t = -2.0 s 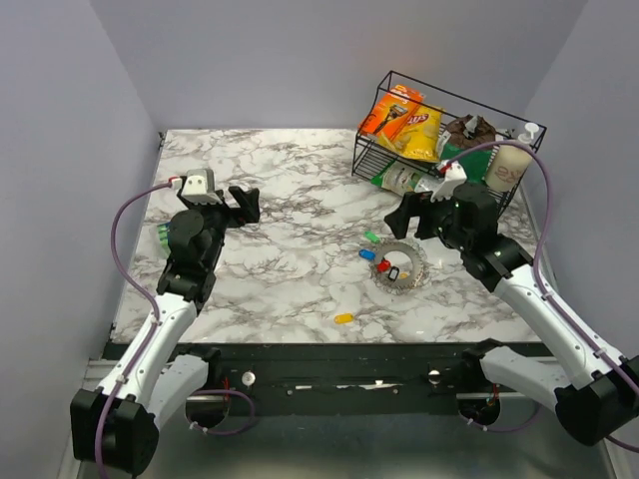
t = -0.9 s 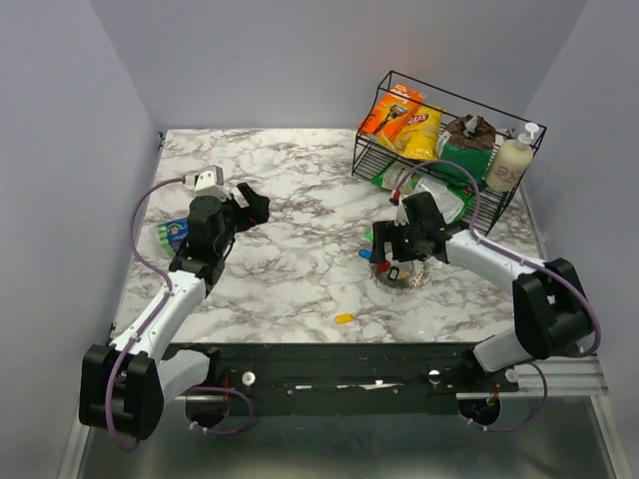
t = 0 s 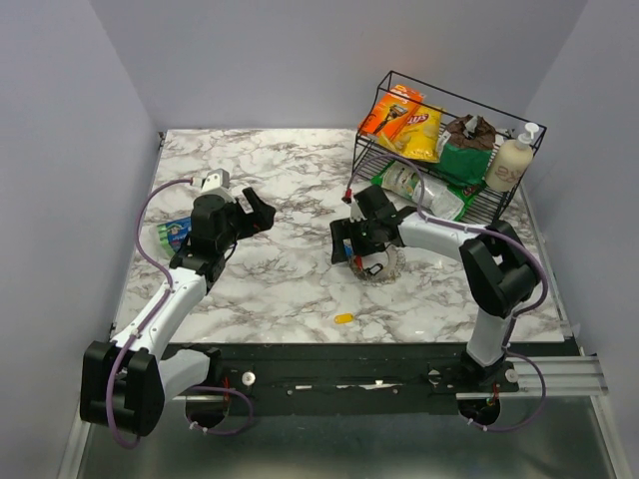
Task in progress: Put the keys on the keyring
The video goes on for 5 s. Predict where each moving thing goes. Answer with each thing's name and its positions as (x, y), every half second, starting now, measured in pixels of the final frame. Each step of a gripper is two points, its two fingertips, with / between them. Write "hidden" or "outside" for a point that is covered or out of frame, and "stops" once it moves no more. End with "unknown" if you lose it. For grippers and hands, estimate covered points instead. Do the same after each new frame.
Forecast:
large metal keyring with tagged keys: (374, 259) (356, 256) (355, 255) (353, 254) (353, 254) (346, 255) stops
robot's left gripper: (246, 216)/(273, 208) (246, 218)/(273, 210) (253, 218)/(279, 212) (269, 226)/(294, 221) (304, 233)/(328, 232) (303, 234)/(327, 233) (301, 234)/(325, 233) (299, 238)/(324, 238) stops
robot's right gripper: (332, 262)/(358, 255) (316, 259)/(340, 251) (348, 237)/(376, 232) (384, 244)/(412, 247) (370, 257)/(397, 259) (350, 262)/(375, 262) (347, 261)/(372, 261) (360, 255)/(387, 252) (366, 262)/(383, 259) (364, 266)/(375, 266) (364, 267)/(373, 267)

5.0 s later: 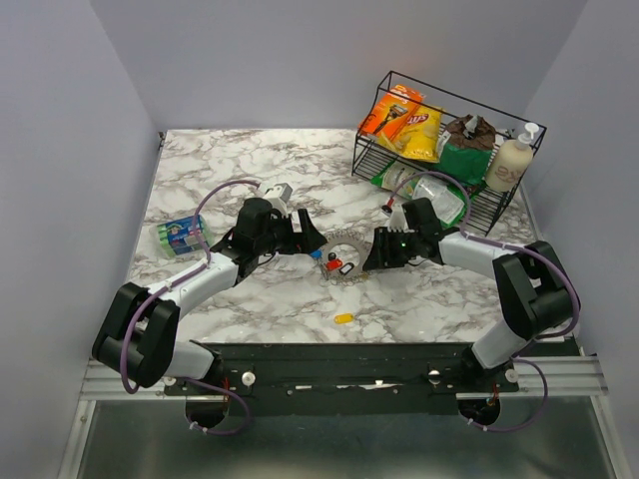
robot's left gripper: (302, 238)/(326, 239) (302, 238)/(326, 239) (302, 238)/(326, 239) (302, 239)/(326, 240) (301, 239)/(325, 240) (301, 236)/(324, 238) (306, 232)/(327, 238) (311, 229)/(331, 238) stops
robot's right gripper: (364, 267)/(373, 267) (365, 269)/(371, 269) (366, 269)/(369, 269) (366, 269)/(366, 269) (365, 268)/(365, 268) (363, 259)/(363, 259) (363, 254)/(363, 254) (363, 249)/(363, 249) (363, 239)/(363, 239) (363, 233)/(363, 233) (359, 228)/(359, 228)

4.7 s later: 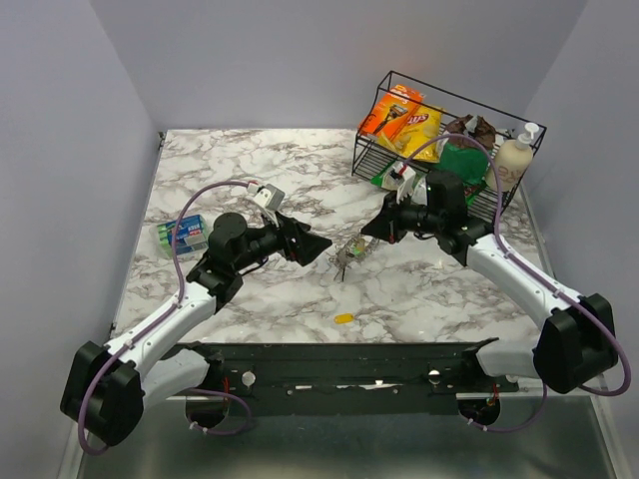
large metal keyring with tagged keys: (353, 250) (346, 252) (338, 253) (334, 256) (333, 265) (332, 271) (333, 272) (333, 273) (336, 274) (335, 273) (329, 266)
robot's left gripper: (312, 226)/(331, 240) (311, 226)/(330, 241) (312, 227)/(331, 244) (312, 227)/(328, 250) (324, 237)/(329, 253) (331, 249)/(331, 259) (331, 250)/(332, 257) (332, 246)/(333, 252) (335, 247)/(335, 253) (334, 250)/(334, 250) (328, 243)/(328, 243)
robot's right gripper: (362, 230)/(362, 230) (353, 226)/(353, 226) (343, 231)/(343, 231) (340, 235)/(340, 235) (338, 247)/(338, 247) (339, 251)/(339, 251) (339, 252)/(339, 252) (338, 253)/(338, 253) (338, 252)/(338, 252) (338, 251)/(336, 246) (341, 246)/(338, 217)

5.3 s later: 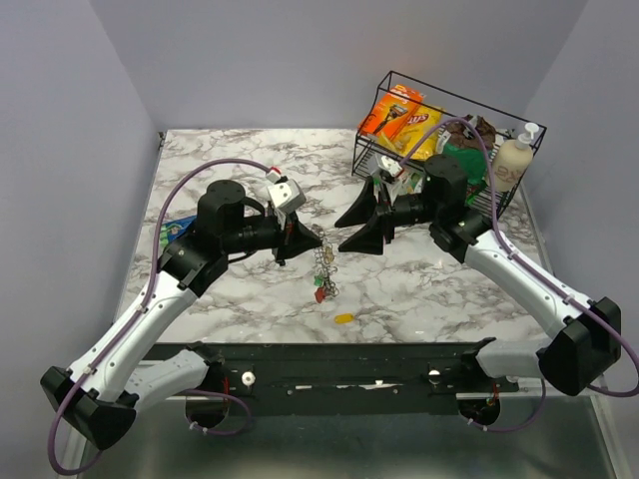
large metal keyring with tagged keys: (323, 262) (318, 269) (318, 272) (321, 269) (324, 268) (327, 268) (329, 271) (331, 275) (332, 276) (331, 280) (326, 280)
robot's left gripper: (322, 241)/(322, 241) (316, 251)/(316, 251) (317, 255)/(317, 255) (321, 249)/(321, 249) (327, 247)/(327, 247) (328, 251)/(328, 251) (329, 255)/(329, 255) stops
robot's right gripper: (339, 248)/(335, 226) (331, 246)/(330, 231) (331, 253)/(330, 242) (330, 255)/(330, 246) (331, 251)/(330, 241) (334, 252)/(332, 243) (335, 258)/(332, 248) (331, 258)/(329, 249) (331, 257)/(329, 251) stops

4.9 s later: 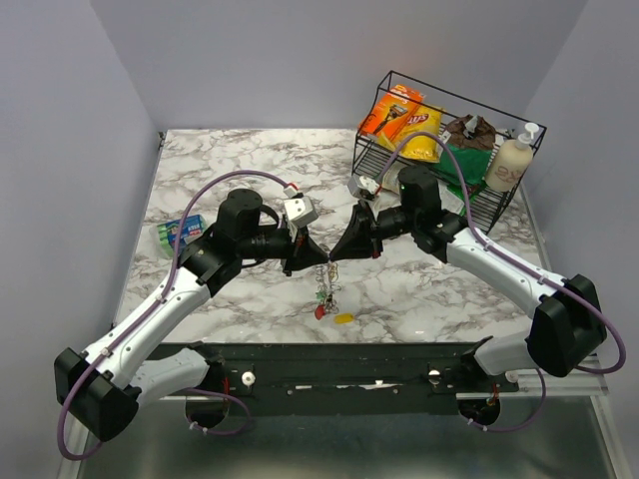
large metal keyring with tagged keys: (326, 280) (325, 277) (325, 272) (326, 264) (330, 259) stops
robot's left gripper: (330, 259)/(330, 259) (330, 257)/(330, 257) (328, 247)/(330, 252) (321, 221)/(333, 239) (331, 235)/(336, 255) (335, 245)/(336, 256) (335, 246)/(335, 250) (337, 245)/(338, 247) stops
robot's right gripper: (330, 258)/(330, 257) (329, 258)/(329, 258) (329, 257)/(329, 257) (332, 252)/(332, 252) (337, 245)/(337, 245) stops

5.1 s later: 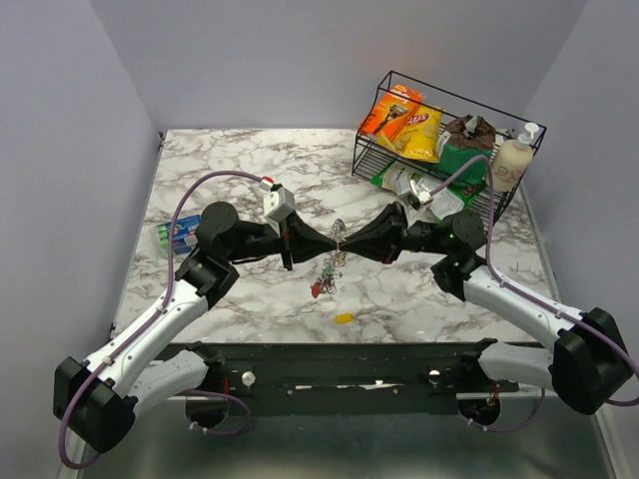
large metal keyring with tagged keys: (334, 257) (332, 255) (322, 254) (324, 258) (329, 257) (328, 250) (326, 249) (324, 249) stops
robot's left gripper: (337, 244)/(337, 244) (330, 238)/(330, 238) (320, 239)/(320, 239) (322, 242)/(322, 242) (331, 240)/(331, 240) (326, 225)/(326, 225) (324, 223)/(324, 223) (321, 226)/(321, 226) (315, 229)/(315, 229) stops
robot's right gripper: (339, 246)/(339, 244) (342, 264)/(339, 231) (344, 265)/(347, 231) (345, 277)/(351, 249) (349, 280)/(363, 261) (352, 286)/(370, 273) (355, 300)/(374, 292) (350, 307)/(365, 299) (349, 317)/(358, 311) (354, 319)/(358, 316) (354, 317)/(355, 317)

